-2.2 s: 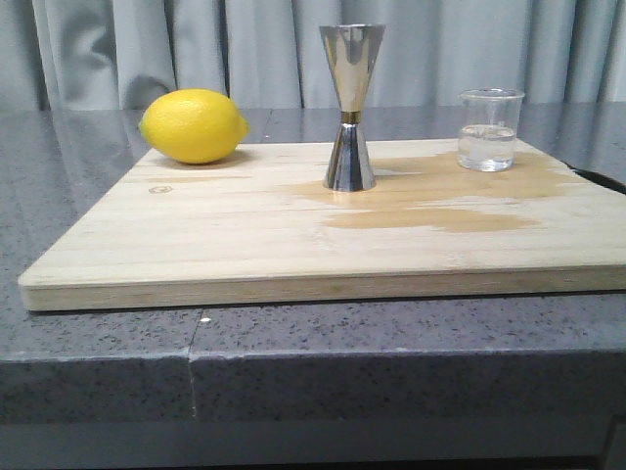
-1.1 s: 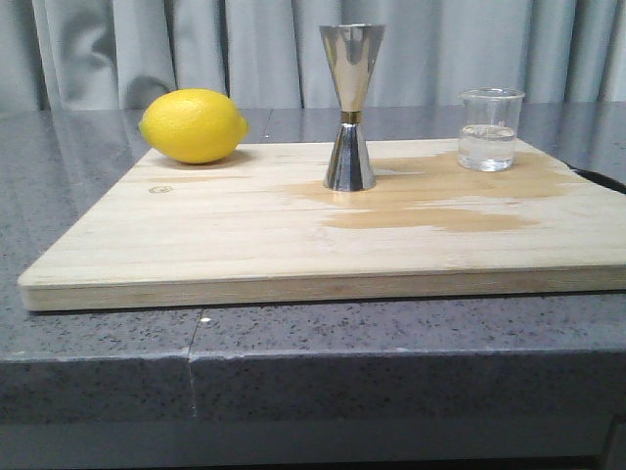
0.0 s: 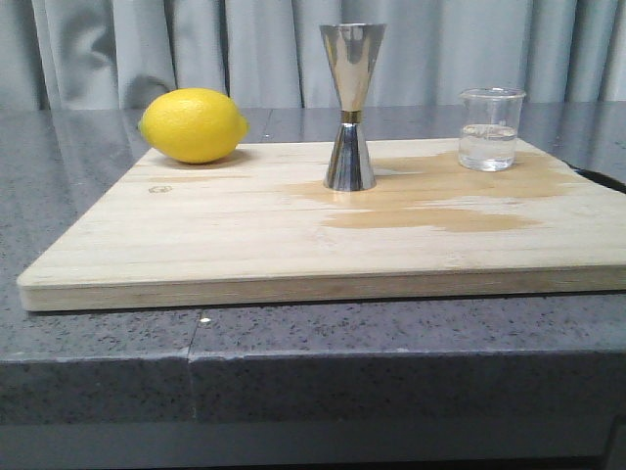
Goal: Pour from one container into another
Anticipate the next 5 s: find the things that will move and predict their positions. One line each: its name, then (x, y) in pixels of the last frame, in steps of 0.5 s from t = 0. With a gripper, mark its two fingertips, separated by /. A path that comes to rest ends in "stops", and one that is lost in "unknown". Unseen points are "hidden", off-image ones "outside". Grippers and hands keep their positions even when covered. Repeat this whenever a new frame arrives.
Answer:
steel double-cone jigger: (351, 107) (351, 107) (351, 107) (351, 107) (351, 107) (351, 107) (351, 107) (351, 107) (353, 104) (342, 85) (319, 62)
robot's left gripper: outside outside outside outside outside (88, 28)/(108, 3) (272, 99)/(293, 104) (356, 97)/(381, 106) (373, 87)/(387, 91) (380, 56)/(389, 58) (345, 37)/(353, 37)
robot's right gripper: outside outside outside outside outside outside outside outside outside outside (481, 88)/(554, 87)

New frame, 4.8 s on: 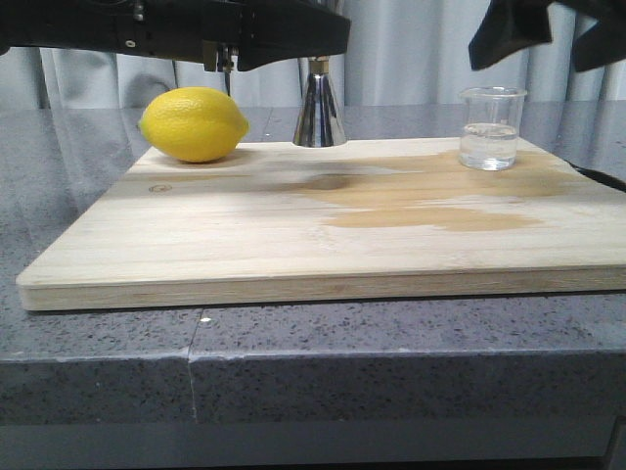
small clear glass beaker: (489, 129) (489, 129) (488, 129) (487, 129) (486, 129) (481, 130) (483, 107) (491, 69) hidden hidden hidden
robot's right gripper: (507, 52)/(583, 52) (458, 107)/(530, 107) (449, 122)/(519, 123) (452, 139)/(521, 139) (452, 118)/(519, 120) (453, 128)/(513, 126) (462, 130)/(505, 128) (481, 63)/(526, 59) outside outside outside

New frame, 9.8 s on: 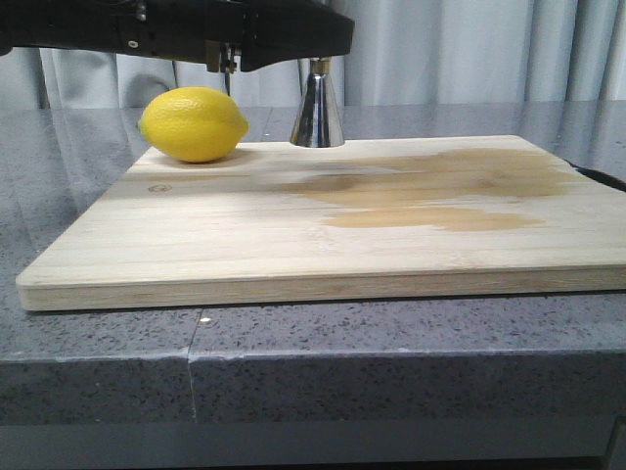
steel double-cone jigger: (320, 62) (320, 62) (320, 62) (320, 62) (319, 63) (319, 64) (318, 66) (318, 67) (317, 70) (319, 85) (333, 93)
small clear glass beaker: hidden hidden hidden hidden hidden (487, 39) (504, 95) (506, 119) stops
robot's left gripper: (345, 38)/(353, 37) (345, 38)/(353, 37) (345, 38)/(353, 37) (345, 38)/(353, 37) (345, 38)/(353, 37) (345, 41)/(353, 40) (345, 43)/(353, 42) (345, 43)/(353, 42) (344, 46)/(352, 46) (346, 69)/(353, 72) (377, 69)/(385, 75)
robot's right gripper: outside outside outside outside outside (484, 46)/(524, 42) (499, 93)/(541, 91) (497, 121)/(539, 119) (491, 93)/(557, 91) outside outside

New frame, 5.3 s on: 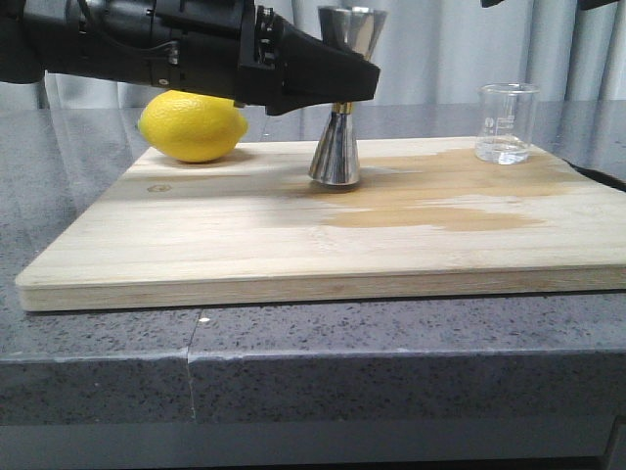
robot's left gripper: (373, 76)/(381, 82) (369, 82)/(377, 89) (366, 84)/(375, 91) (366, 84)/(375, 91) (366, 83)/(375, 91) (366, 84)/(375, 92) (342, 99)/(365, 113) (230, 5)/(256, 13) outside outside outside

